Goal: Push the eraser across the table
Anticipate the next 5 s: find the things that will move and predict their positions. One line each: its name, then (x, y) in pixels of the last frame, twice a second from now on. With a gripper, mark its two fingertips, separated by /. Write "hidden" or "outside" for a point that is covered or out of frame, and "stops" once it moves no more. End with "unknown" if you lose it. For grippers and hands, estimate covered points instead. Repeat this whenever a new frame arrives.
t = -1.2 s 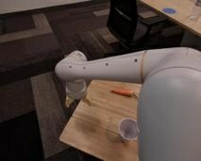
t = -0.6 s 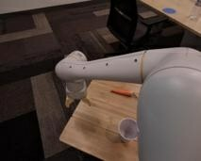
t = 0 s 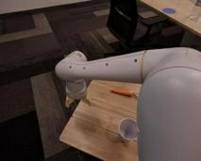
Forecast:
robot's right gripper: (70, 107)/(90, 105) (70, 107)/(90, 105) (70, 107)/(90, 105) (71, 107)/(90, 105) (85, 103)/(105, 104) (110, 99)/(130, 105) (113, 100)/(133, 106) (137, 101)/(156, 113) (147, 110)/(166, 124) (153, 113)/(172, 128) (159, 121)/(176, 137)

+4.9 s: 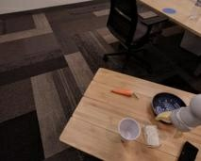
black rectangular eraser: (188, 153) (188, 153) (189, 155) (190, 157) (191, 159) hidden hidden hidden hidden hidden hidden
robot's right gripper: (158, 119)/(176, 135) (164, 128)/(182, 143) (164, 129)/(182, 144) (162, 132)/(178, 146) (174, 139)/(194, 156) outside (199, 157)/outside (182, 143)/outside (183, 145)/outside outside outside

